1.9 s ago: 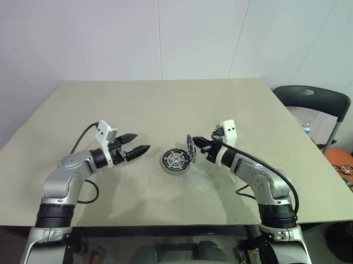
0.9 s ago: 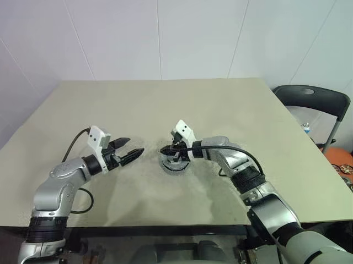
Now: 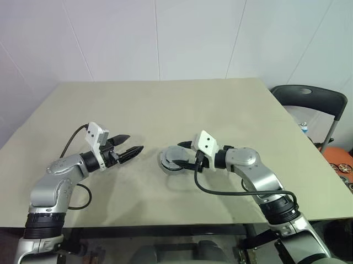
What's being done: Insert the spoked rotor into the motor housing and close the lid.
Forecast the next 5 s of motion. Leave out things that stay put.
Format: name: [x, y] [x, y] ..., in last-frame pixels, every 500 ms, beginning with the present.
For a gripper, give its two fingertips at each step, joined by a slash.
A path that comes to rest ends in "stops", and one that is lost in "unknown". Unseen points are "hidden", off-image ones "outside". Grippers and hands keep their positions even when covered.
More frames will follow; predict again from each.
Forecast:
right gripper: [172, 161]/[177, 144] [165, 159]/[173, 144] [164, 161]/[176, 142] [163, 161]/[177, 145] [162, 161]/[177, 147] [165, 160]/[178, 146] [166, 160]/[178, 146] [166, 160]/[177, 148] [165, 166]/[175, 151] [165, 158]/[175, 146] [165, 160]/[175, 147]

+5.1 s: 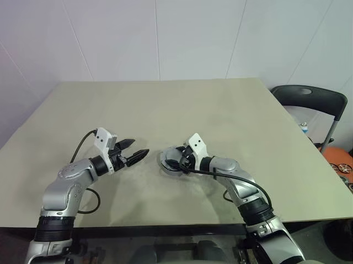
gray round lid: [174, 158] [174, 158] [174, 158] [175, 160] [178, 162] [175, 163] [178, 166] [175, 163] stops
right gripper: [165, 161]/[175, 148] [165, 161]/[175, 147] [165, 163]/[175, 148] [167, 164]/[175, 148] [170, 168]/[176, 151] [168, 167]/[174, 151] [171, 173]/[175, 156] [167, 166]/[175, 153] stops

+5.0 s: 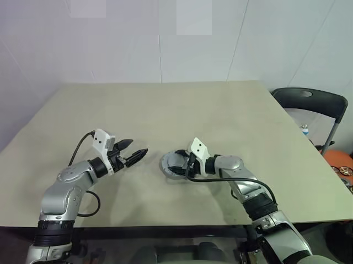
left gripper: [148, 149]/[133, 140] [148, 150]/[133, 141] [158, 147]/[145, 138] [168, 145]/[159, 140] [173, 154]/[169, 154] [177, 157]/[174, 158] [177, 158]/[173, 159] stops
right gripper: [168, 168]/[175, 152] [168, 168]/[174, 152] [168, 168]/[175, 152] [168, 168]/[175, 152] [169, 168]/[175, 152] [169, 169]/[175, 153] [169, 171]/[176, 153] [169, 172]/[176, 154] [177, 168]/[184, 156] [185, 163]/[192, 160] [181, 167]/[187, 166]

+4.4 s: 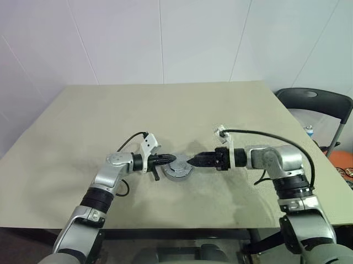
gray round lid: [179, 165] [177, 165] [175, 164] [171, 164] [166, 163] [165, 162] [163, 161] [162, 160] [162, 158] stops
gray motor housing: [179, 168] [177, 168] [175, 167] [171, 167] [166, 166] [165, 164] [163, 163] [162, 162] [162, 161] stops
left gripper: [176, 158]/[173, 158] [175, 157]/[172, 158] [173, 157]/[170, 157] [170, 156]/[166, 157] [167, 155]/[164, 156] [157, 154]/[154, 155] [157, 152]/[154, 153] [157, 150]/[153, 151] [154, 152]/[152, 153] [150, 156]/[148, 157] [142, 151]/[140, 151]
right gripper: [186, 162]/[193, 159] [182, 166]/[188, 165] [177, 170]/[183, 171] [170, 168]/[176, 172] [164, 166]/[170, 171] [163, 164]/[169, 170] [163, 161]/[169, 167] [163, 157]/[169, 163] [164, 155]/[169, 162] [165, 153]/[169, 162] [166, 151]/[169, 160]

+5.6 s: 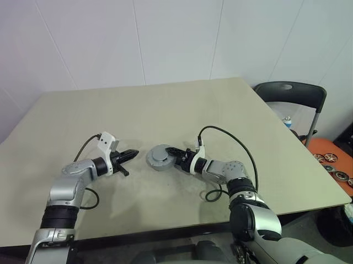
gray round lid: [161, 155] [158, 152] [153, 147] [151, 143] [154, 142] [155, 146] [157, 124] [158, 122] stops
gray motor housing: [161, 158] [158, 155] [154, 152] [152, 148] [154, 146] [156, 149] [158, 129] [159, 127] stops
left gripper: [139, 151]/[136, 152] [139, 152]/[136, 153] [139, 151]/[136, 152] [138, 150]/[136, 150] [138, 150]/[135, 151] [121, 132]/[119, 134] [121, 141]/[119, 142] [125, 129]/[124, 131] [145, 138]/[143, 140] [150, 125]/[148, 134] [152, 123]/[150, 132]
right gripper: [165, 149]/[168, 159] [162, 145]/[165, 155] [159, 140]/[162, 151] [157, 136]/[159, 147] [162, 135]/[163, 145] [162, 137]/[163, 148] [167, 118]/[165, 130] [168, 116]/[167, 129] stops

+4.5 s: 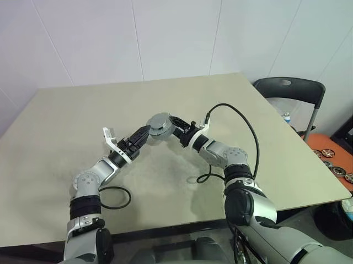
gray round lid: [160, 123] [159, 122] [159, 121] [159, 121] [158, 122] [159, 122] [160, 121] [161, 120] [161, 122] [161, 124] [114, 120]
gray motor housing: [161, 128] [160, 127] [160, 125] [160, 125] [159, 126] [160, 126] [161, 125] [161, 125] [162, 126] [162, 128] [114, 124]
left gripper: [150, 125]/[148, 134] [152, 123]/[150, 132] [153, 120]/[152, 131] [156, 118]/[155, 131] [163, 118]/[161, 131] [156, 114]/[154, 129] [156, 114]/[154, 129] [156, 114]/[155, 128] [157, 115]/[155, 129] [157, 117]/[155, 131] [108, 114]/[108, 128]

